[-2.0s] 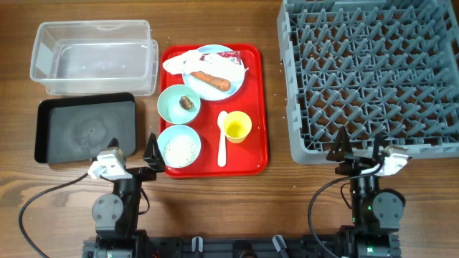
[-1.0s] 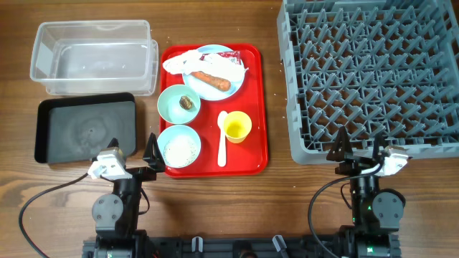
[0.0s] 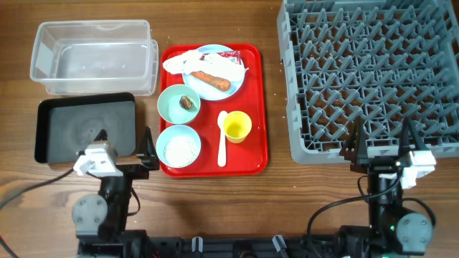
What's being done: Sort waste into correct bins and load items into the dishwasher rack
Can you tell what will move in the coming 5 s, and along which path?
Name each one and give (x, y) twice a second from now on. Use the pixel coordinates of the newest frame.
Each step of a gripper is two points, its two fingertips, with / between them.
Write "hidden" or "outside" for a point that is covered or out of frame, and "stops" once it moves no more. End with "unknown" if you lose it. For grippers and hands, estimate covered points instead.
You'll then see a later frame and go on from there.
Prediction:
large crumpled white napkin: (221, 67) (221, 67) (221, 67) (221, 67) (221, 68) (218, 51) (192, 33) (138, 58) (106, 72) stops
small twisted white napkin: (181, 62) (181, 62) (181, 62) (181, 62) (179, 63) (176, 64) (176, 64) (176, 64) (176, 64) (178, 67) (180, 74)
red wrapper: (219, 59) (219, 59) (219, 59) (219, 59) hidden hidden (209, 63) stops
robot's left gripper: (106, 129)/(147, 127) (107, 95)/(149, 89) (142, 83)/(177, 70) (187, 39)/(220, 41) (209, 61)/(231, 69) (220, 62)/(220, 62) (128, 19)/(128, 19) (91, 52)/(124, 40) (164, 46)/(197, 46) (180, 59)/(190, 59) (184, 48)/(184, 48)
robot's right gripper: (358, 117)/(406, 116) (339, 74)/(383, 66) (330, 73)/(370, 67) (329, 79)/(368, 74) (324, 81)/(362, 78) (324, 81)/(361, 78) (324, 82)/(361, 79) (324, 82)/(360, 79) stops

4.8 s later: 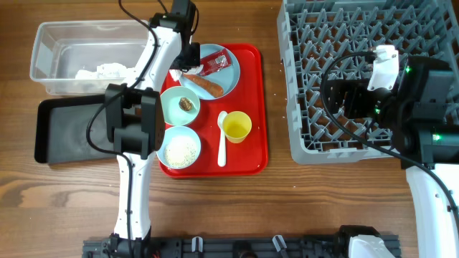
small twisted white napkin: (184, 72) (176, 77) (173, 79) (173, 79) (174, 80) (176, 81) (178, 81) (179, 79) hidden (62, 72) (62, 72)
robot's left gripper: (186, 65)/(186, 65) (161, 15)/(161, 15) (132, 34)/(161, 31) (172, 79)/(197, 74) (182, 78)/(182, 78) (162, 58)/(184, 52) (172, 84)/(187, 80) (178, 82)/(180, 82) (173, 45)/(173, 45) (77, 47)/(108, 28) (158, 27)/(192, 28)

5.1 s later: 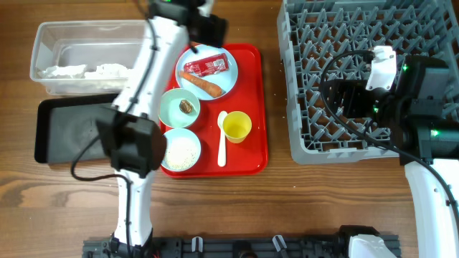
red wrapper: (207, 65) (209, 67) (203, 61) (157, 54) (98, 57) (97, 60) (96, 59) hidden hidden hidden (96, 59)
orange carrot: (202, 84) (202, 84) (202, 84) (202, 84) (202, 84) (202, 84) (202, 84) hidden hidden hidden (86, 153)
robot's left gripper: (189, 27)/(222, 37) (200, 56)/(226, 70) (215, 69)/(215, 69) (160, 16)/(160, 16) (89, 48)/(121, 33) (158, 58)/(193, 50) (197, 81)/(219, 65) (202, 85)/(212, 77) (209, 65)/(212, 64) (93, 80)/(96, 77) (89, 147)/(90, 143)

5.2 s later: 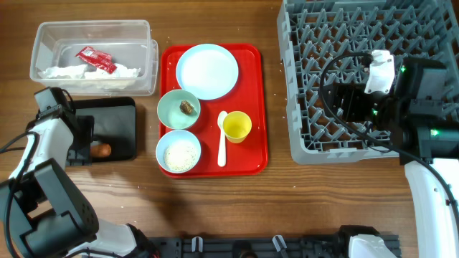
light blue plate: (207, 72) (207, 72) (207, 72) (214, 72) (222, 72) stops
mint green bowl: (179, 110) (179, 110) (179, 110) (174, 104) (170, 97) (106, 105) (81, 108) (95, 99) (179, 93) hidden hidden
brown food scrap: (186, 108) (186, 108) (186, 108) hidden hidden hidden hidden (69, 143) stops
robot's left gripper: (85, 160)/(88, 132) (90, 94)/(114, 68) (188, 91)/(217, 96) (200, 108)/(207, 110) (198, 93)/(199, 93) (103, 85)/(103, 85) (73, 100)/(73, 100) (88, 79)/(88, 79) (204, 95)/(204, 95) (187, 107)/(212, 111) (181, 133)/(205, 130)

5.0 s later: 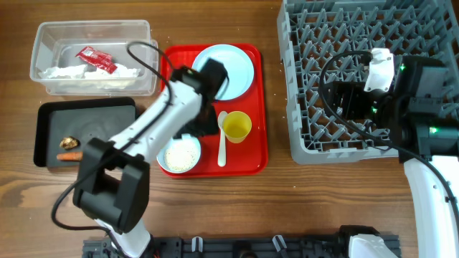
light blue bowl: (179, 151) (167, 146) (137, 134) (108, 122) (100, 117) (93, 112) (88, 109) (90, 112) (83, 101) (97, 92) (159, 108)
white rice: (180, 156) (167, 151) (136, 138) (105, 125) (101, 128) (97, 131) stops
robot's left gripper: (183, 137)/(207, 135) (199, 154)/(199, 154) (201, 135)/(201, 135) (127, 109)/(127, 109) (99, 103)/(99, 103) (79, 93)/(79, 93) (75, 96)/(75, 96) (78, 99)/(78, 99) (84, 92)/(84, 92) (43, 50)/(43, 50) (182, 67)/(182, 67)

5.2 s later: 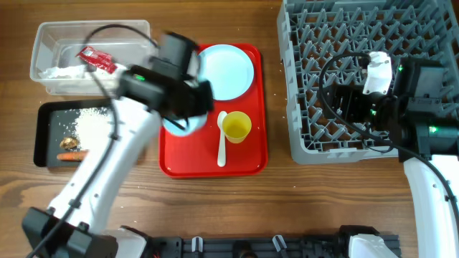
light blue bowl: (184, 115) hidden hidden hidden (184, 145) stops
yellow cup: (237, 127) (237, 127) (237, 127) (240, 121) (244, 113) (244, 98) (242, 78) (241, 78) (246, 74) (251, 70) (250, 68)
robot's left gripper: (207, 105)/(207, 105) (203, 135)/(203, 135) (200, 142)/(206, 143) (211, 111)/(233, 113) (226, 119)/(226, 119) (218, 77)/(218, 77) (229, 73)/(229, 73) (230, 70)/(230, 70) (237, 72)/(237, 72) stops
robot's right gripper: (319, 93)/(354, 93) (319, 93)/(354, 93) (319, 93)/(354, 93) (315, 85)/(348, 83) (314, 88)/(347, 86) (301, 78)/(328, 68) (259, 87)/(267, 68) (244, 91)/(248, 75) (238, 94)/(244, 77) (248, 87)/(252, 71) (255, 77)/(259, 63)

